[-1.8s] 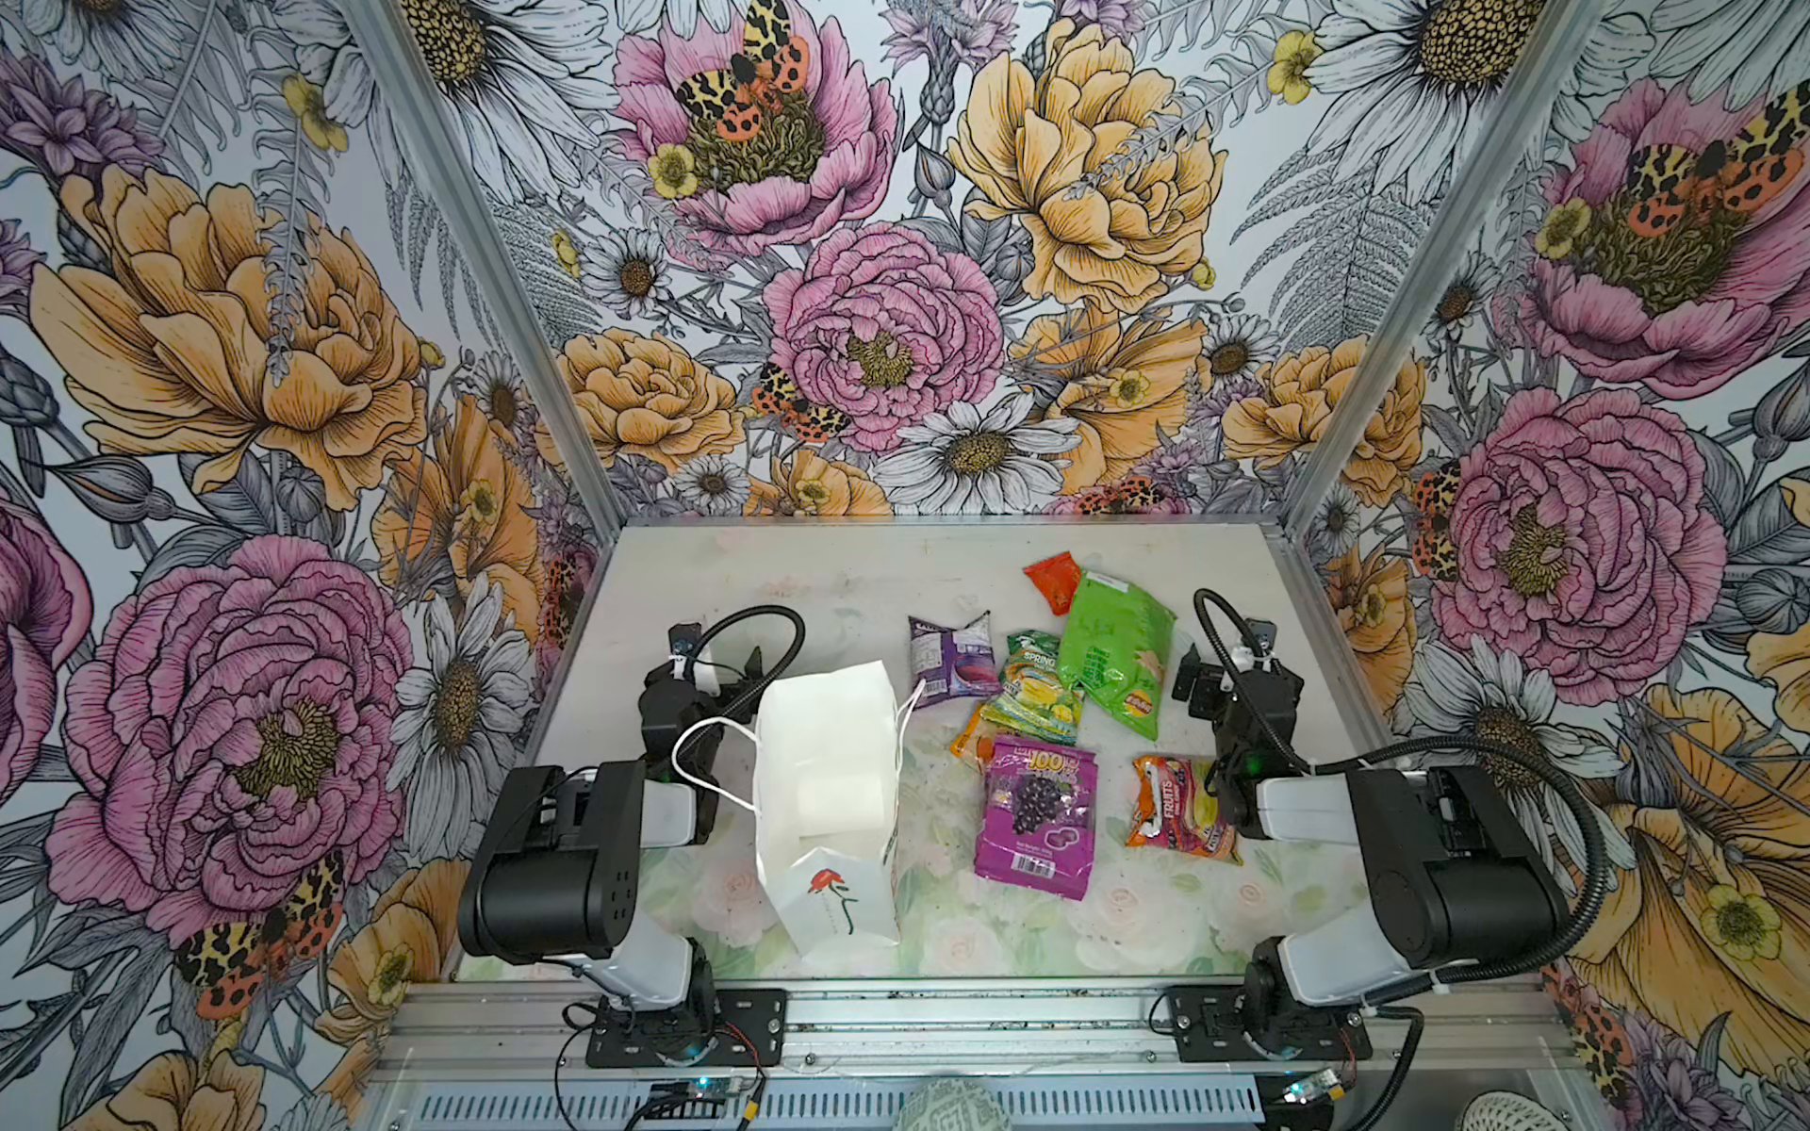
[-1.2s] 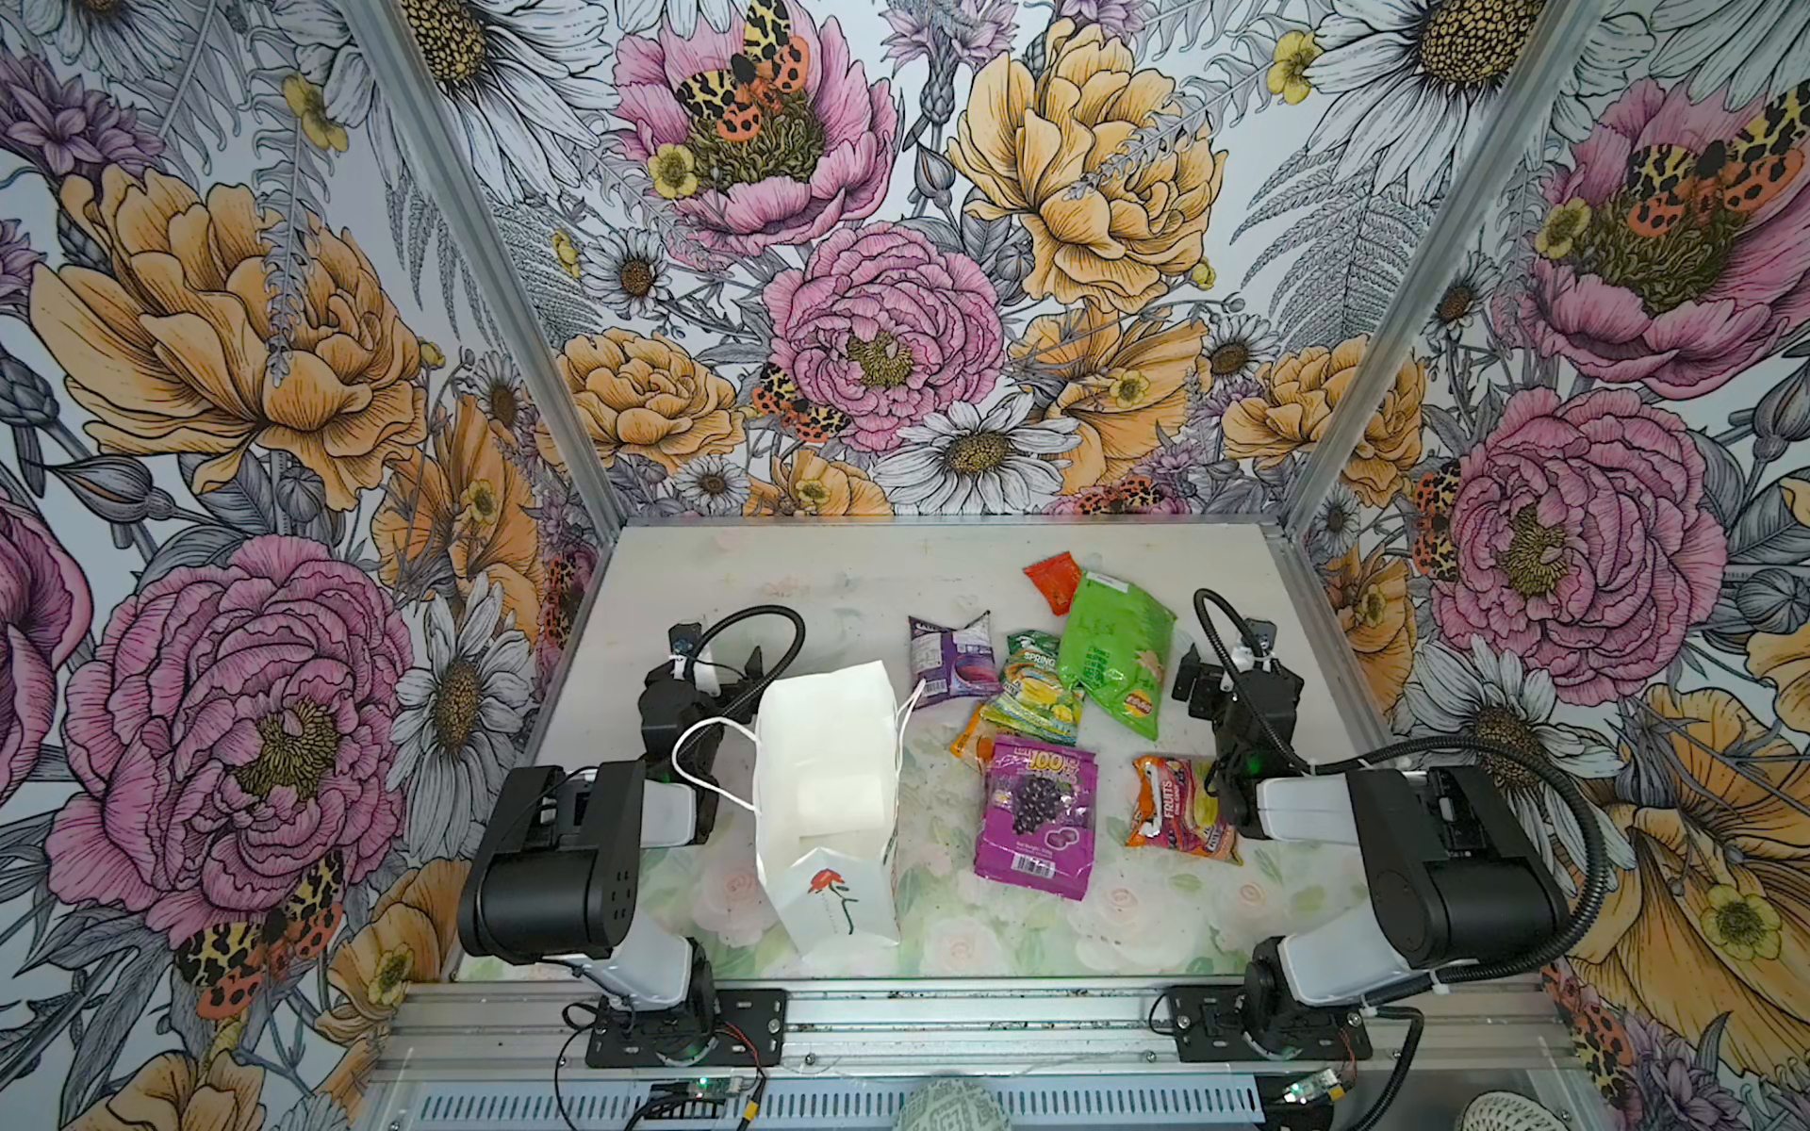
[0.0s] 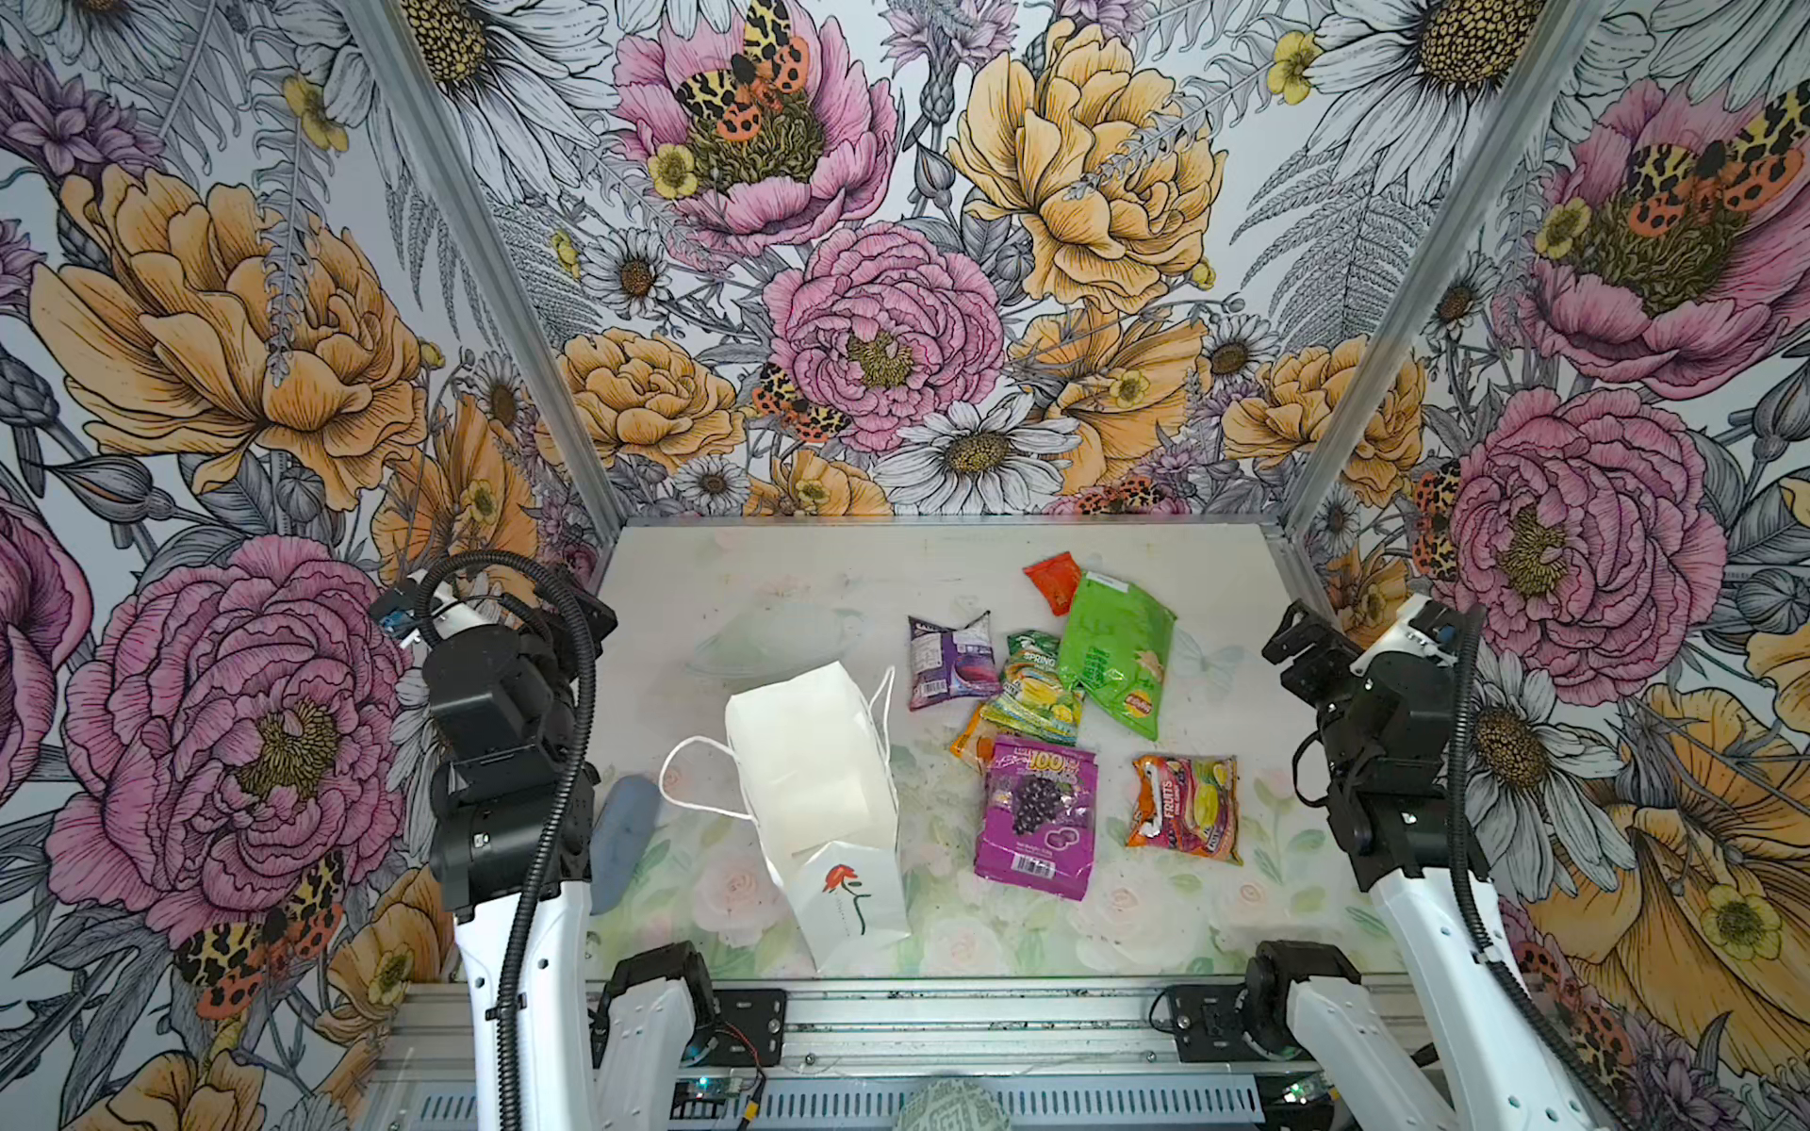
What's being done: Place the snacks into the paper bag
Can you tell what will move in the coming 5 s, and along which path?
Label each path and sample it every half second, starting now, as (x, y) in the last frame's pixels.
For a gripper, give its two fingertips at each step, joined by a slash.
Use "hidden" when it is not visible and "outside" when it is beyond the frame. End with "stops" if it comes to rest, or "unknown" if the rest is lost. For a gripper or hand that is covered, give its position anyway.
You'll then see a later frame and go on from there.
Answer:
white paper bag with flower print: (820, 806) (820, 806) (820, 806) (820, 806) (818, 808) (814, 807) (805, 774) (799, 686) (803, 608) (800, 605) (789, 619)
robot's left gripper: (491, 635)/(562, 570) (562, 626)/(639, 569) (594, 746)/(682, 691) (660, 828)/(741, 779) (695, 854)/(760, 814) (733, 839)/(760, 828) (738, 785)/(740, 785) (727, 633)/(728, 633) (753, 596)/(754, 596) (743, 597)/(744, 597) (735, 608)/(736, 608)
robot's right gripper: (1293, 605)/(1362, 653) (1292, 591)/(1362, 636) (1267, 613)/(1336, 655) (1258, 620)/(1325, 661) (1255, 620)/(1320, 661) (1252, 620)/(1317, 661) (1243, 622)/(1305, 660) (1140, 652)/(1204, 674) (1097, 694)/(1155, 699) (1085, 699)/(1141, 684) (1100, 706)/(1145, 684)

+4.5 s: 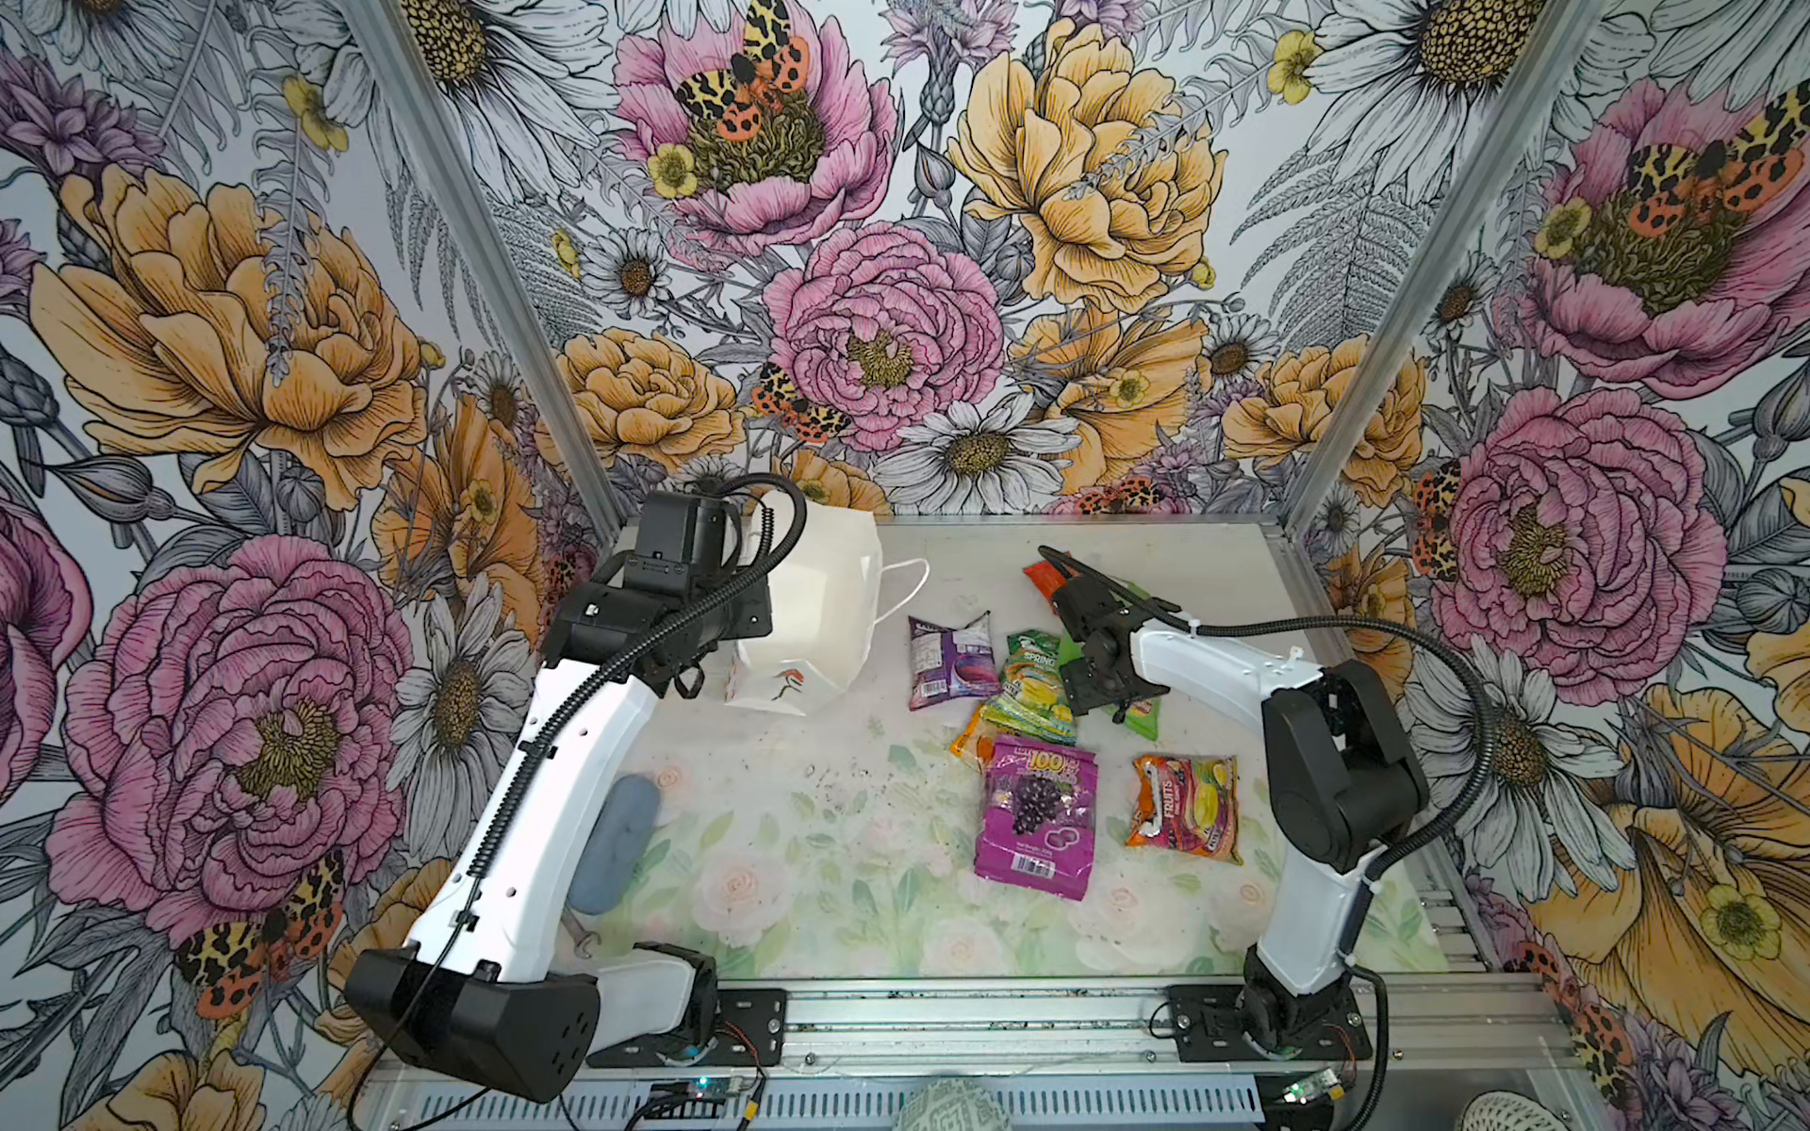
green chips bag: (1114, 650) (1114, 650) (1117, 645) (1085, 600) (1053, 555) (995, 605) (958, 640) (893, 666) (885, 707) (903, 640) (900, 607)
robot's left gripper: (743, 597)/(744, 597) (735, 608)/(736, 608) (745, 609)/(746, 609) (725, 606)/(726, 606) (707, 609)/(708, 608) (731, 607)/(732, 606) (764, 611)/(765, 612) (780, 614)/(781, 614) (789, 611)/(790, 612) stops
robot's right gripper: (1085, 699)/(1141, 684) (1100, 706)/(1145, 684) (1110, 699)/(1123, 690) (1132, 650)/(1134, 650) (1098, 620)/(1100, 620) (999, 646)/(1000, 646) (940, 659)/(941, 659) (866, 664)/(867, 663) (874, 736)/(875, 735) (920, 672)/(921, 671) (920, 659)/(922, 659)

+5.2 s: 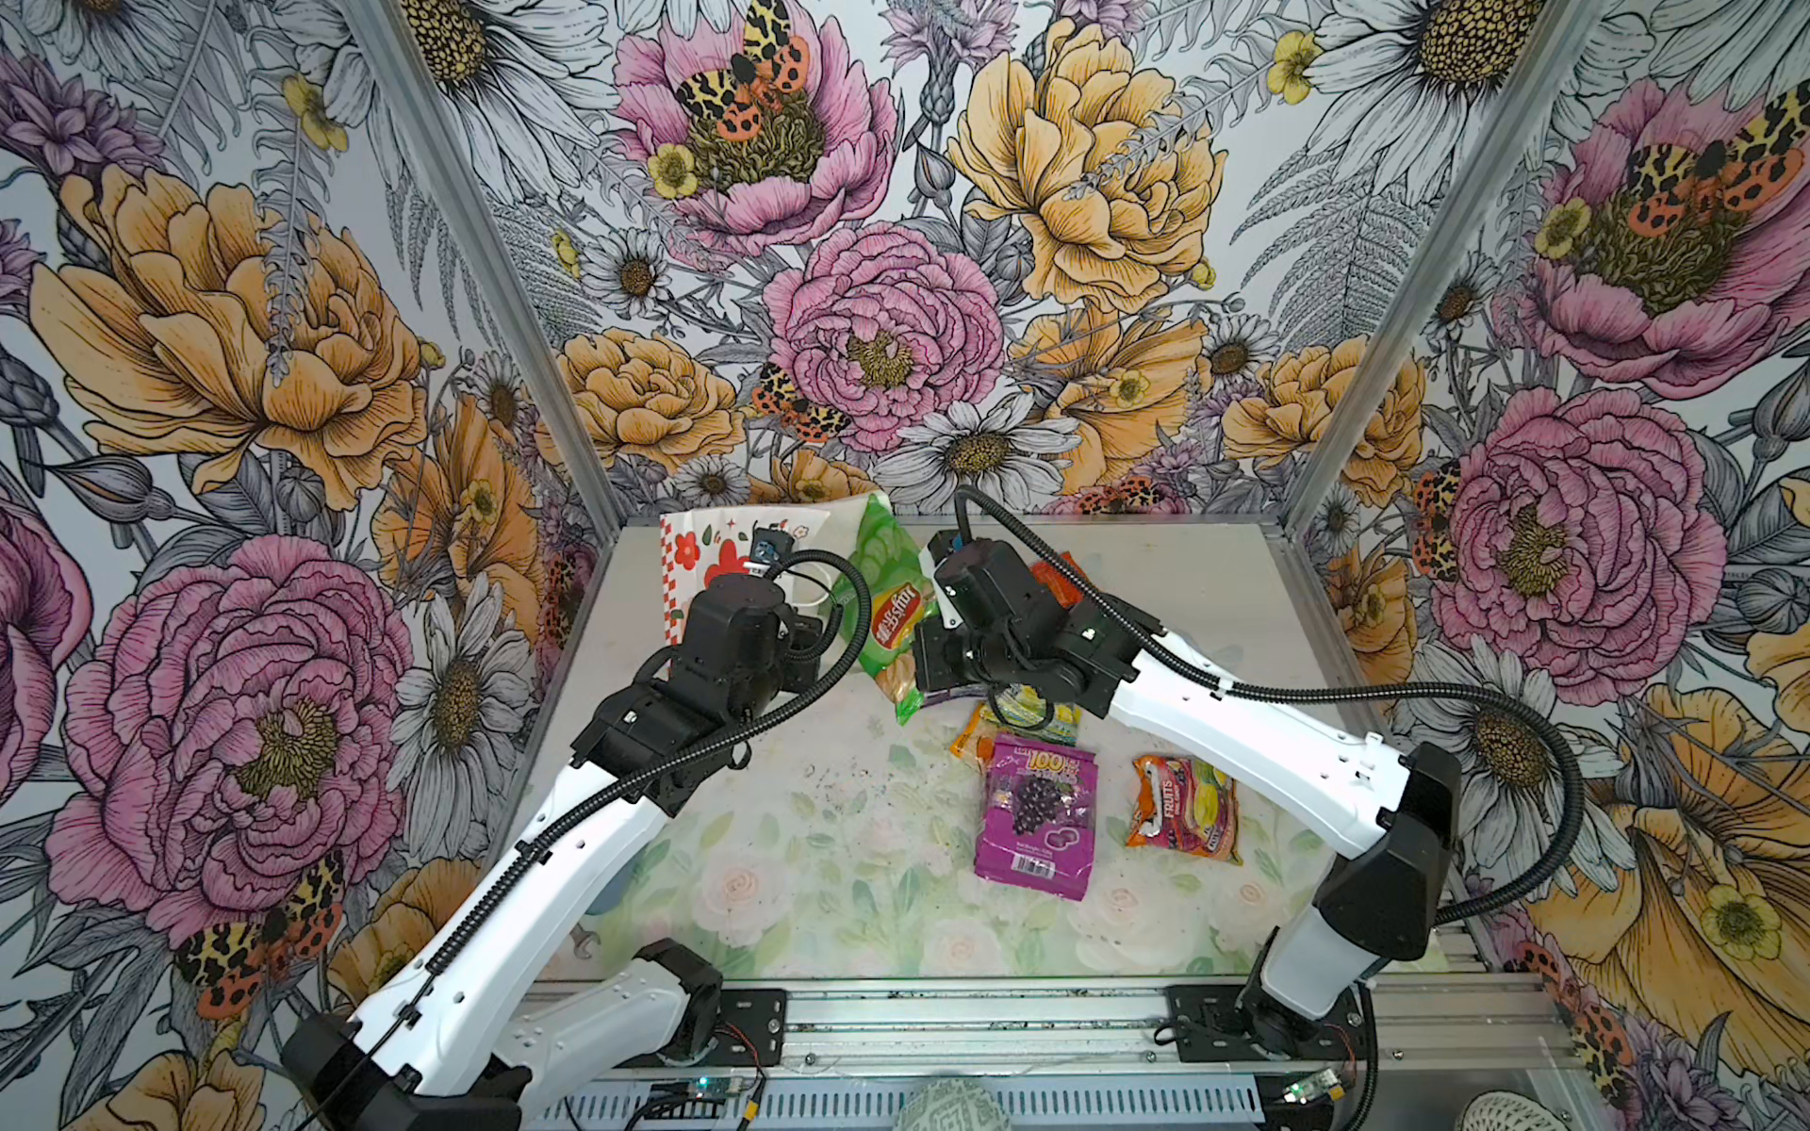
white paper bag with flower print: (772, 577) (843, 597) (881, 599) (899, 614) (869, 625) (874, 628) stops
green chips bag: (894, 602) (885, 659) (934, 633) (911, 631) (931, 626) (933, 605) (923, 608) (920, 641) (928, 631) (928, 631) (914, 622)
robot's left gripper: (794, 615)/(796, 615) (805, 618)/(806, 618) (846, 631)/(847, 631) (873, 644)/(874, 645) (845, 627)/(847, 627) (858, 634)/(859, 634) (871, 643)/(872, 643) (866, 641)/(867, 641) (850, 632)/(851, 632) (844, 630)/(845, 630) (822, 608)/(823, 608)
robot's right gripper: (918, 646)/(919, 646) (876, 677)/(878, 677) (946, 655)/(947, 655) (891, 645)/(892, 645) (923, 637)/(925, 637) (960, 622)/(962, 621) (937, 620)/(940, 619) (917, 642)/(925, 640) (936, 621)/(952, 618) (926, 623)/(952, 617) (916, 615)/(941, 609)

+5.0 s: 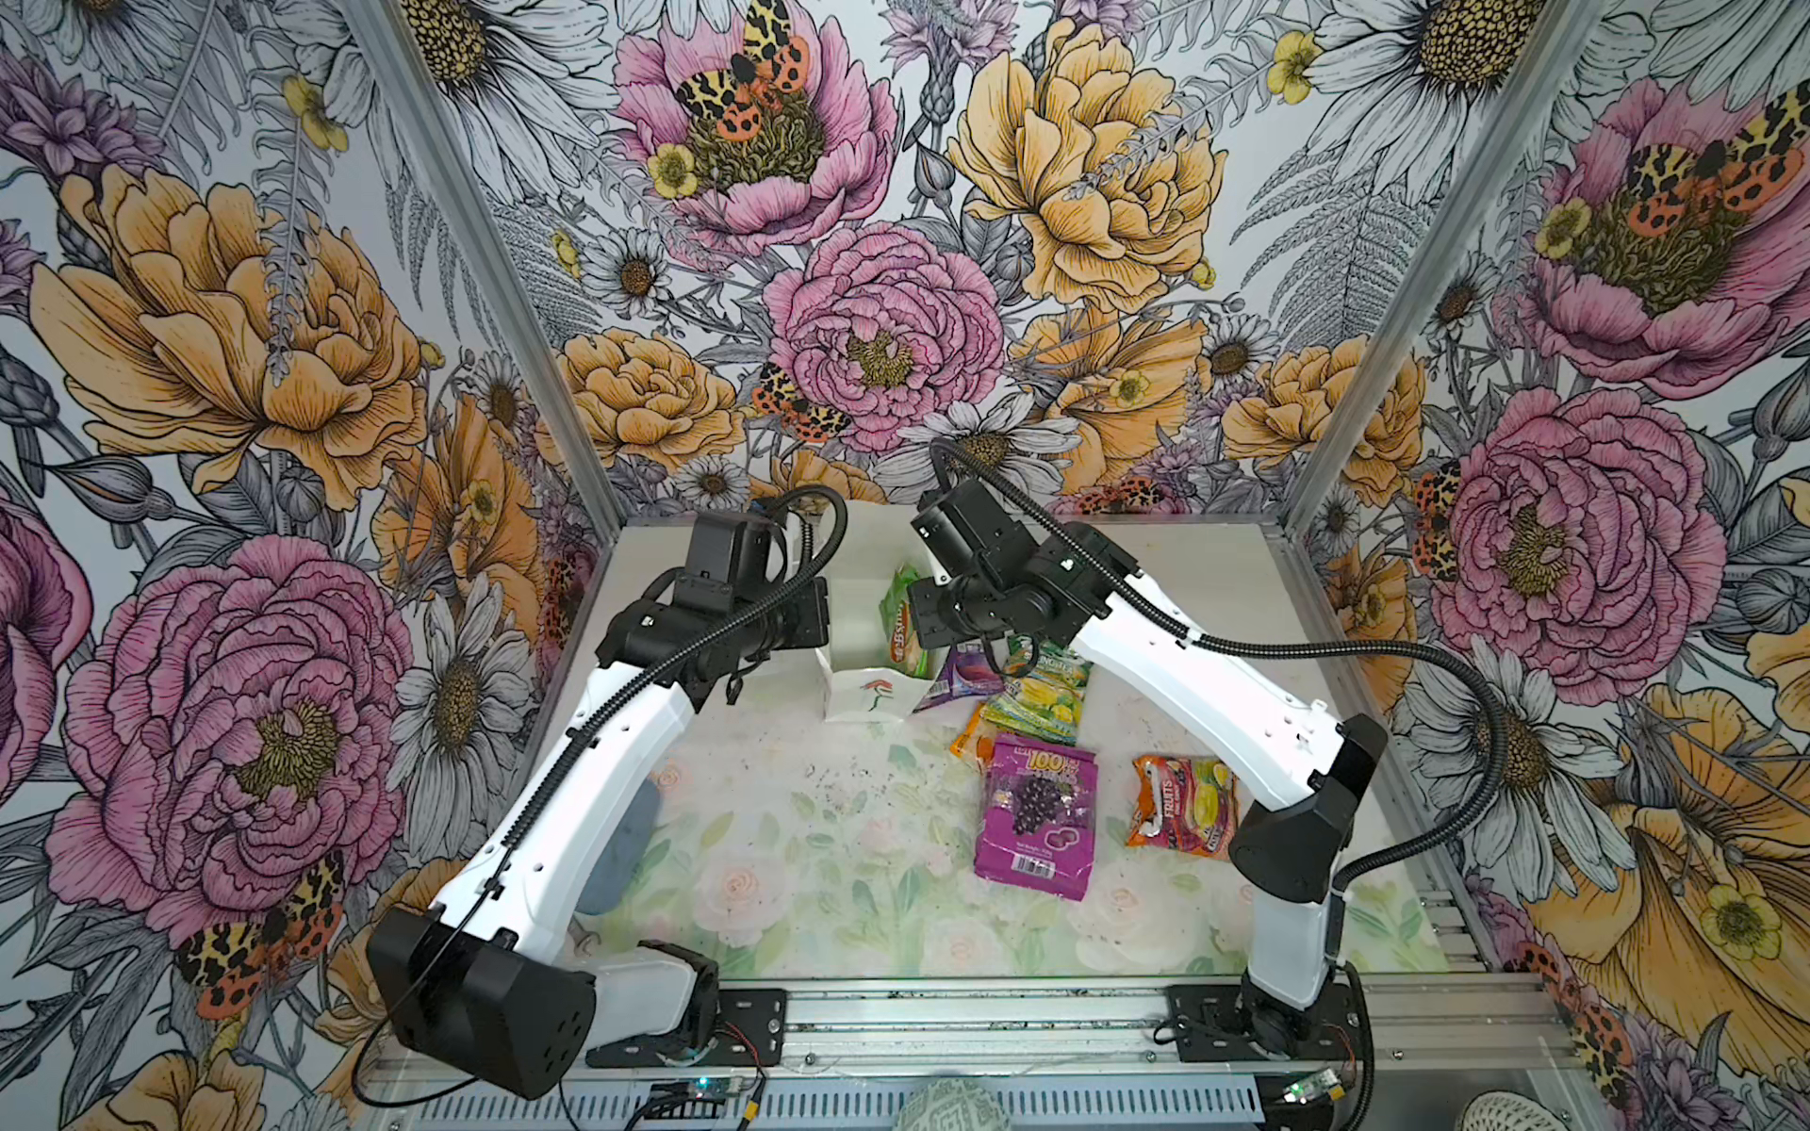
green chips bag: (914, 622) (893, 611) (878, 603) stops
magenta grape candy bag: (1035, 814) (1035, 814) (1031, 815) (1020, 816) (1008, 817) (1004, 817) (1004, 817) (1004, 817) (1002, 817) (997, 815) (1009, 804)
robot's right gripper: (916, 615)/(941, 609) (1004, 627)/(1034, 621) (1086, 744)/(1131, 748) (1048, 825)/(1097, 845) (972, 868)/(1021, 875) (1040, 771)/(1090, 780) (1040, 779)/(1088, 782) (1032, 795)/(1074, 795) (1026, 797)/(1063, 798) (1035, 795)/(1048, 795) (1049, 779)/(1051, 780)

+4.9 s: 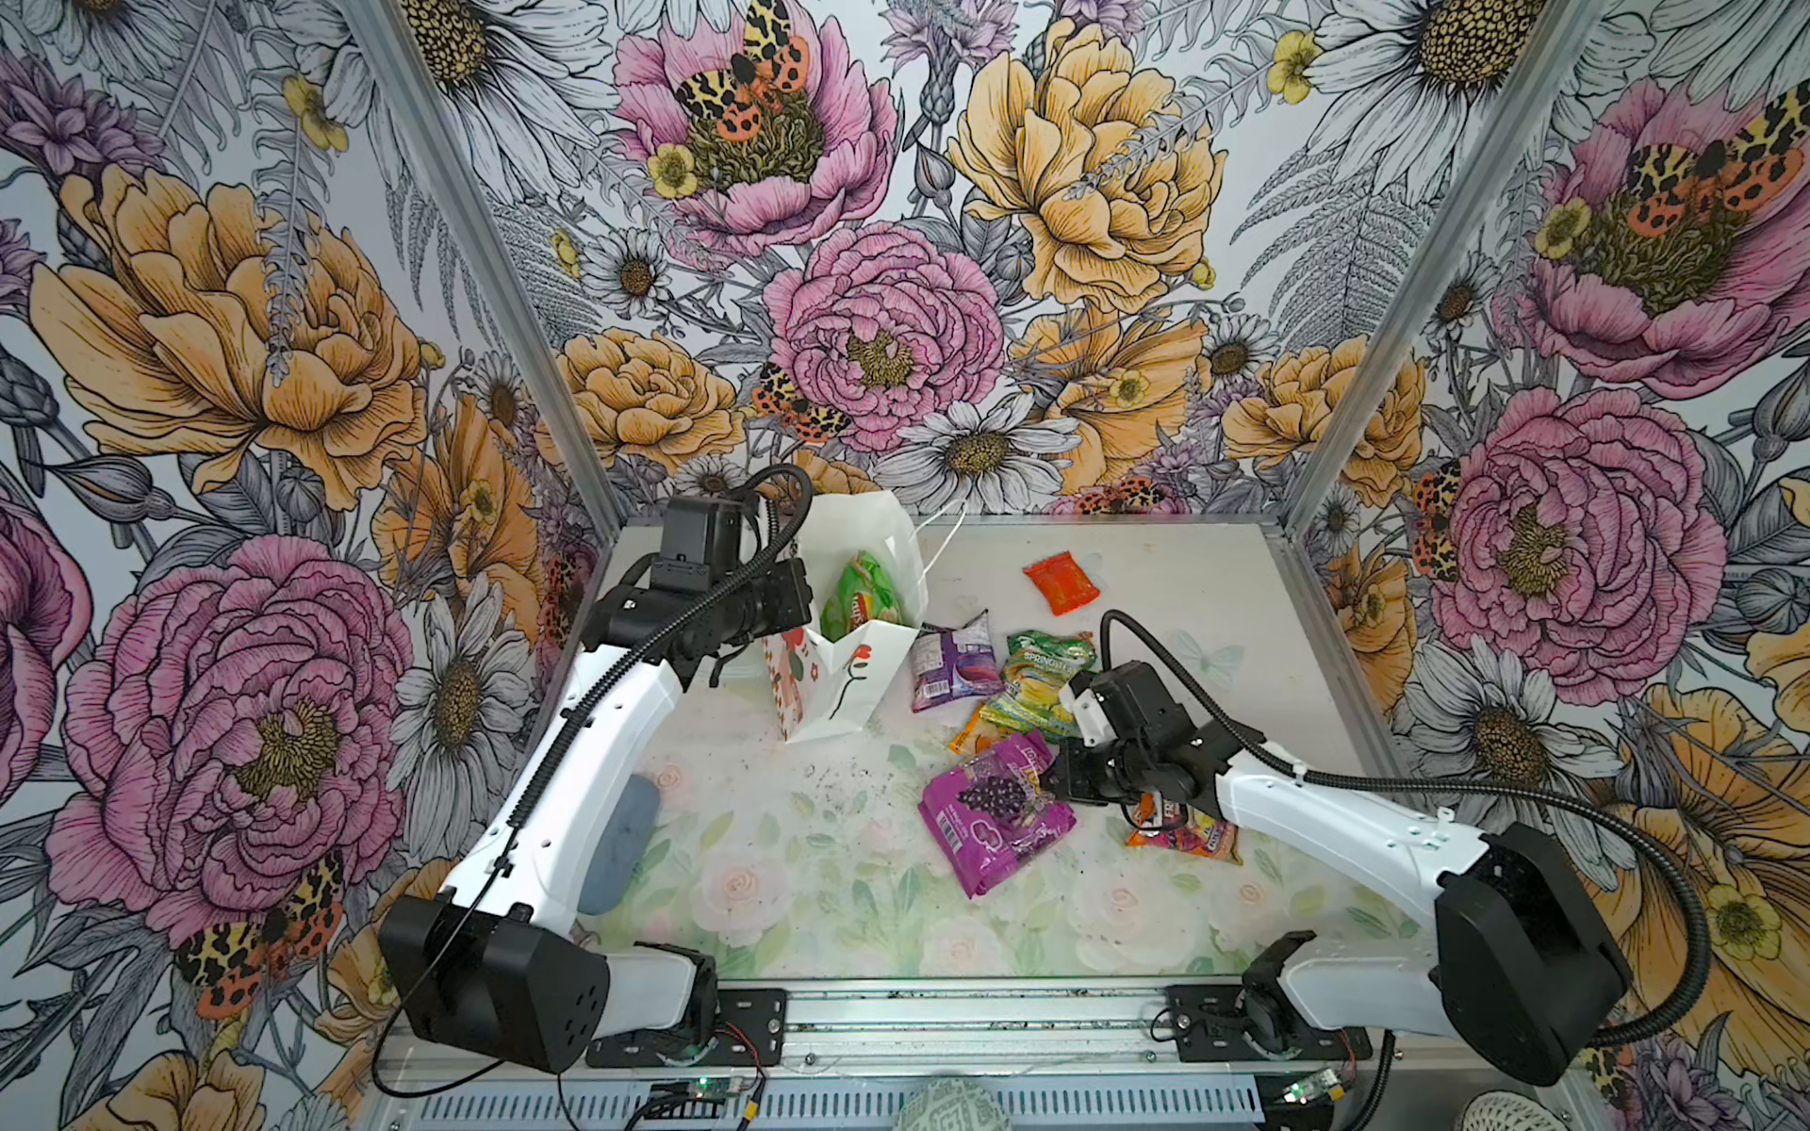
white paper bag with flower print: (849, 616) (851, 619) (874, 633) (879, 639) (885, 645) (888, 647) (891, 652) stops
green chips bag: (863, 605) (868, 608) (905, 653) (908, 651) (912, 649) (914, 647) (916, 655) (924, 661) stops
magenta grape candy bag: (995, 811) (1063, 775) (1083, 727) (1086, 650) (1090, 573) (1018, 523) (961, 573) (931, 580) (923, 597) (912, 619) (911, 636)
robot's left gripper: (810, 595)/(811, 595) (810, 594)/(810, 594) (836, 606)/(837, 606) (855, 606)/(856, 606) (867, 612)/(868, 612) stops
robot's right gripper: (1043, 782)/(1044, 782) (1082, 742)/(1083, 743) (1110, 695)/(1112, 696) (1141, 613)/(1143, 614) (1144, 539)/(1145, 539) (1048, 487)/(1049, 487) (972, 534)/(973, 534) (942, 542)/(943, 543) (915, 567)/(916, 568) (900, 595)/(901, 595) (881, 621)/(882, 621)

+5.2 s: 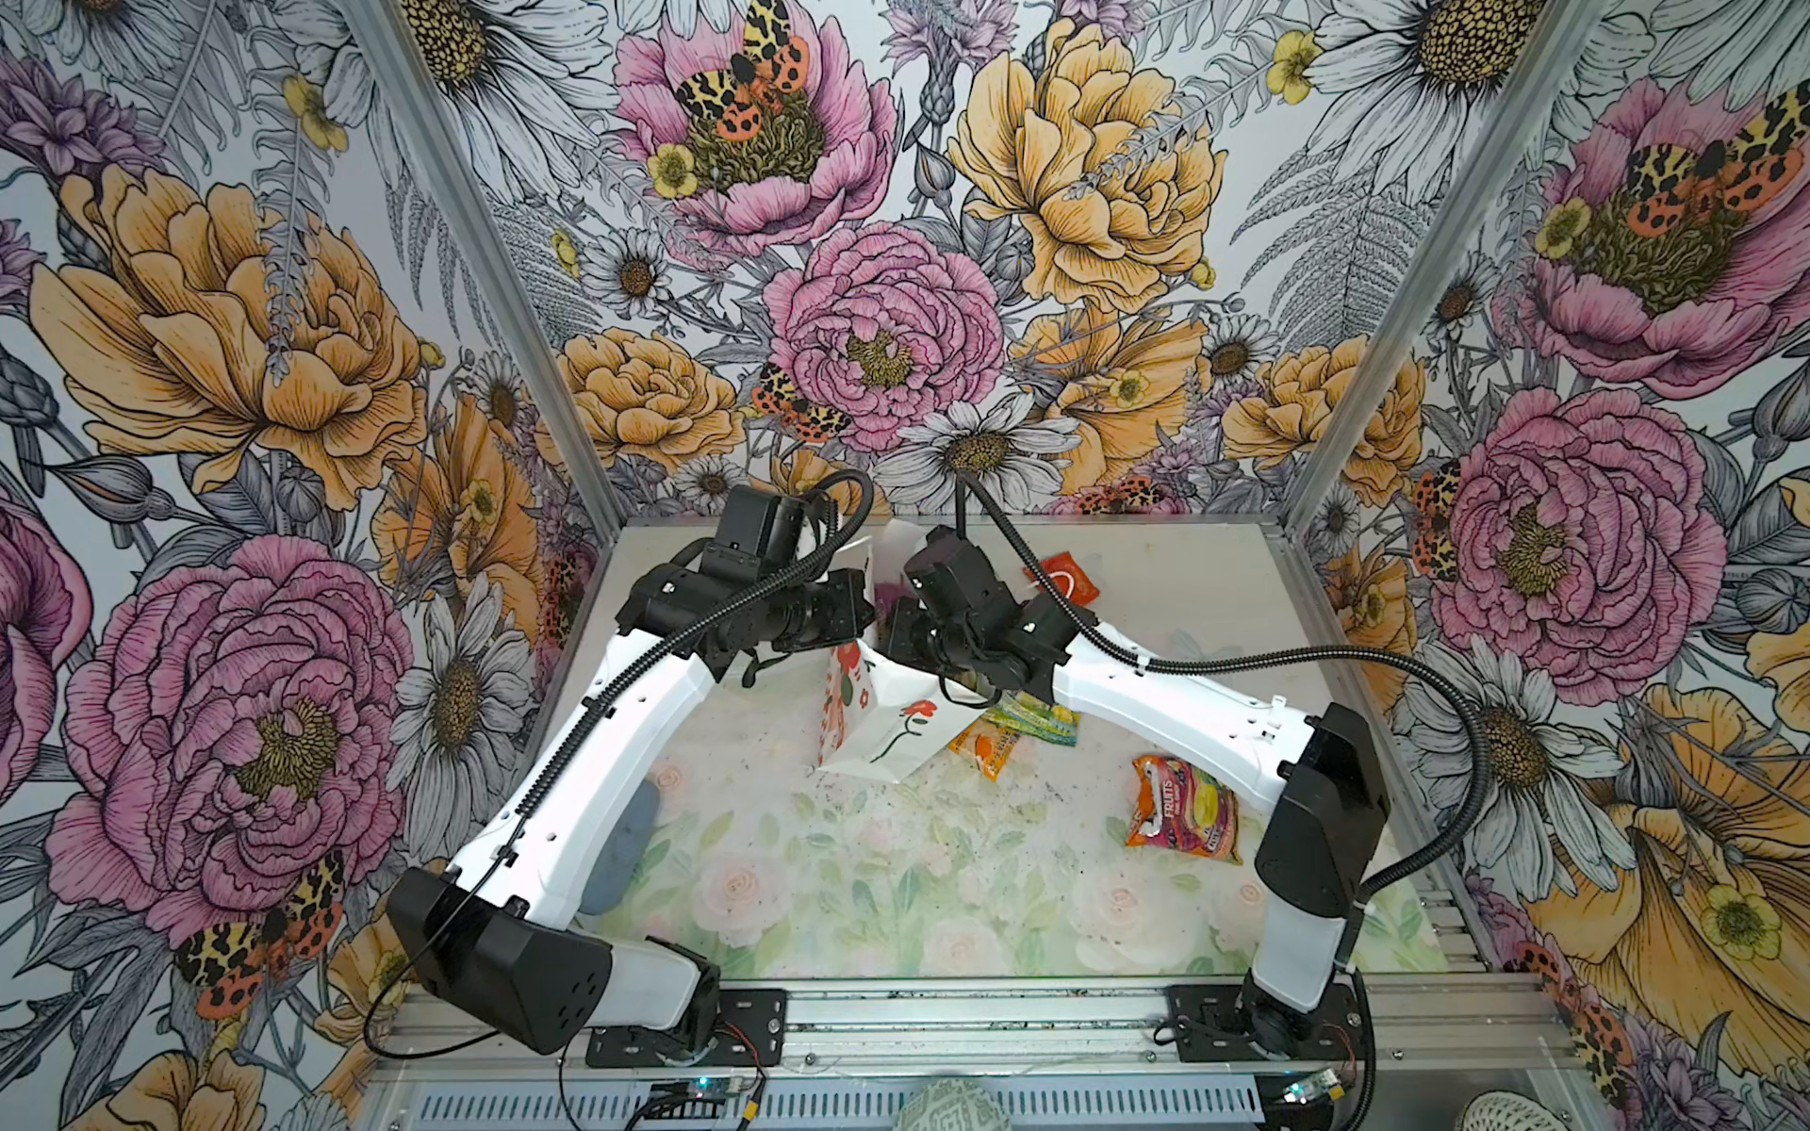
white paper bag with flower print: (902, 659) (908, 662) (902, 670) (897, 668) (893, 667) (892, 665) (882, 664) (874, 661) stops
magenta grape candy bag: (914, 642) (922, 647) (908, 662) (903, 660) (898, 659) (893, 659) (885, 656) (878, 654) stops
robot's left gripper: (872, 616)/(872, 615) (871, 616)/(872, 615) (867, 621)/(867, 621) (853, 617)/(854, 616) (841, 615)/(842, 614) (829, 613)/(830, 612) (819, 610)/(820, 610) (809, 608)/(810, 608) stops
robot's right gripper: (887, 629)/(888, 629) (917, 625)/(919, 626) (898, 655)/(899, 655) (895, 648)/(905, 650) (889, 605)/(922, 612) (993, 585)/(1040, 597) (1094, 720)/(1150, 737) (1115, 777)/(1168, 793) (1114, 785)/(1152, 796) (1107, 788)/(1149, 790) (1124, 798)/(1140, 797)

